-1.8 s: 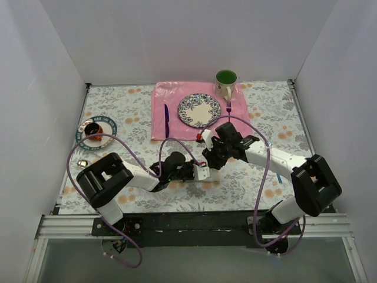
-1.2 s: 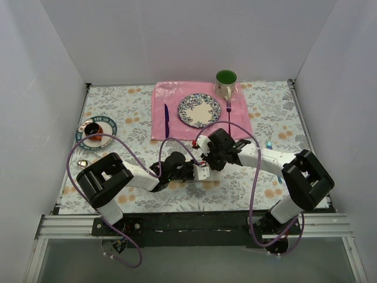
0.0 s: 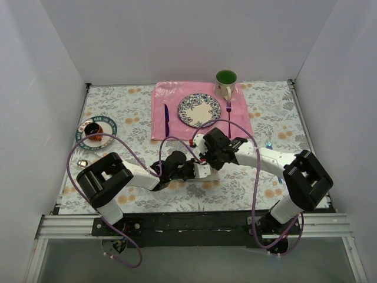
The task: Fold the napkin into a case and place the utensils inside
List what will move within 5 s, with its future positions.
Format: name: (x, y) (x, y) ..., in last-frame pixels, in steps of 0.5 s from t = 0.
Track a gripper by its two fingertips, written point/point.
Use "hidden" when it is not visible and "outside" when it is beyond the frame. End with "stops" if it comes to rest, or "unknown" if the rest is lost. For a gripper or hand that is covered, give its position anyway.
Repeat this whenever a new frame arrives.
robot's left gripper: (200, 167)/(200, 168) (200, 167)/(200, 168) (200, 167)/(200, 168) (199, 167)/(199, 169) (189, 146)/(193, 156) (167, 161)/(172, 169) (173, 168)/(176, 176) (178, 169)/(178, 170) (178, 166)/(178, 166) stops
robot's right gripper: (212, 166)/(213, 166) (213, 167)/(213, 167) (210, 168)/(210, 168) (209, 170)/(209, 170) (209, 170)/(209, 170) (208, 170)/(208, 170) (208, 170)/(208, 170) (208, 170)/(208, 170) (209, 169)/(209, 169) (210, 169)/(211, 168) (202, 164)/(210, 149)

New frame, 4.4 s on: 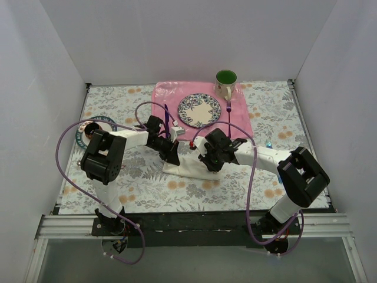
robot's left gripper: (179, 164)/(180, 165) (180, 164)/(180, 165) (181, 165)/(181, 165) (181, 165)/(181, 165) (181, 165)/(182, 166) (169, 149)/(174, 150) (186, 171)/(187, 170) (185, 173)/(186, 173) (186, 173)/(186, 172) (185, 172)/(186, 172) (193, 165)/(193, 164)
robot's right gripper: (210, 169)/(210, 168) (203, 165)/(211, 151) (198, 167)/(202, 157) (202, 170)/(203, 168) (209, 165)/(210, 163) (209, 163)/(210, 161) (209, 163)/(210, 161) (208, 164)/(209, 163) (200, 166)/(201, 165) (208, 163)/(209, 162) (208, 162)/(209, 161)

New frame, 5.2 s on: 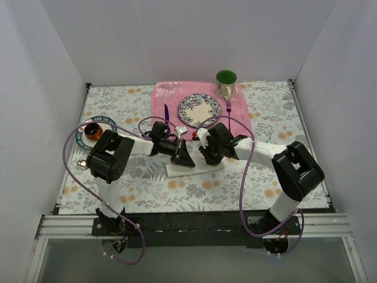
robot's right gripper: (208, 162)/(209, 161) (206, 161)/(207, 159) (212, 154)/(213, 154) (215, 154)/(216, 155) (214, 159)/(215, 160) (215, 161)/(216, 161) (212, 150)/(214, 153) (210, 153)/(214, 158) (207, 154)/(212, 158) (211, 146)/(212, 146) (218, 141)/(220, 139)

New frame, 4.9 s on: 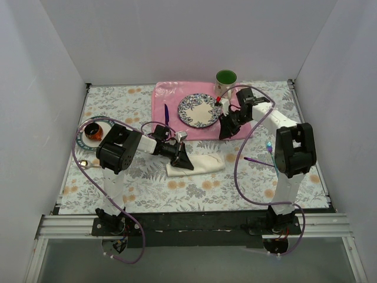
robot's left gripper: (193, 169)/(193, 168) (193, 169)/(193, 168) (193, 169)/(193, 168) (193, 169)/(193, 168) (193, 169)/(193, 168) (193, 169)/(193, 168) (193, 169)/(193, 168) (193, 169)/(193, 168) (185, 159)/(187, 159) (182, 162)/(186, 174) (192, 173)/(193, 182)
robot's right gripper: (219, 139)/(219, 138) (210, 158)/(215, 146) (210, 157)/(213, 146) (209, 161)/(213, 148) (213, 157)/(215, 153) (211, 158)/(214, 150) (211, 162)/(213, 157) (212, 159)/(212, 159) stops

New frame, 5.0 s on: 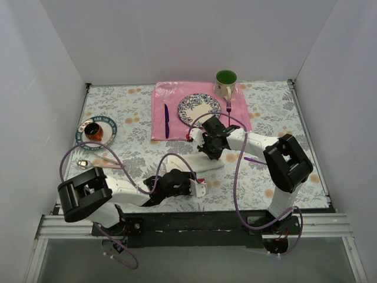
white cloth napkin: (194, 165) (194, 165) (194, 165) (194, 165) (194, 165) (194, 166) (193, 166) (189, 156) (188, 156) (192, 164) (195, 173)
robot's left gripper: (192, 174)/(193, 183) (192, 160)/(197, 174) (168, 152)/(174, 159) (177, 152)/(182, 159) (188, 157)/(190, 162) (190, 162)/(190, 162) (188, 163)/(188, 164) (186, 152)/(186, 154) (184, 158)/(184, 160) (188, 164)/(188, 166) (191, 174)/(191, 175)
robot's right gripper: (211, 157)/(211, 157) (211, 157)/(211, 157) (211, 158)/(211, 158) (210, 158)/(210, 158) (210, 157)/(210, 157) (211, 157)/(211, 157) (212, 146)/(219, 136) (216, 146)/(224, 138) (216, 137)/(223, 131) (215, 140)/(219, 136) (208, 157)/(211, 154)

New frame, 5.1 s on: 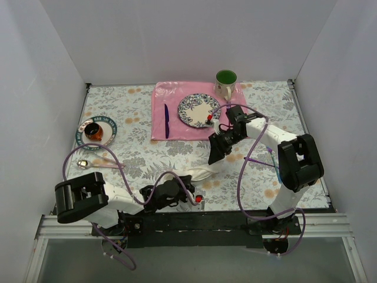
white cloth napkin: (196, 175) (198, 180) (199, 182) (199, 182) (198, 181) (196, 180) (195, 174) (191, 168) (187, 165) stops
robot's left gripper: (191, 176)/(191, 178) (192, 177)/(191, 188) (197, 184)/(196, 200) (197, 206)/(197, 208) (186, 205)/(186, 207) (179, 198)/(179, 199) (175, 180)/(175, 181) (174, 167)/(174, 168) (168, 165)/(171, 168) (158, 122)/(176, 134) (154, 116)/(174, 120)
robot's right gripper: (208, 163)/(211, 161) (210, 173)/(212, 171) (210, 174)/(212, 172) (211, 165)/(213, 162) (218, 166)/(220, 163) (221, 178)/(223, 176) (216, 182)/(217, 179) (206, 185)/(208, 182) (200, 188)/(202, 184) (207, 147)/(213, 131) (267, 139)/(278, 134)

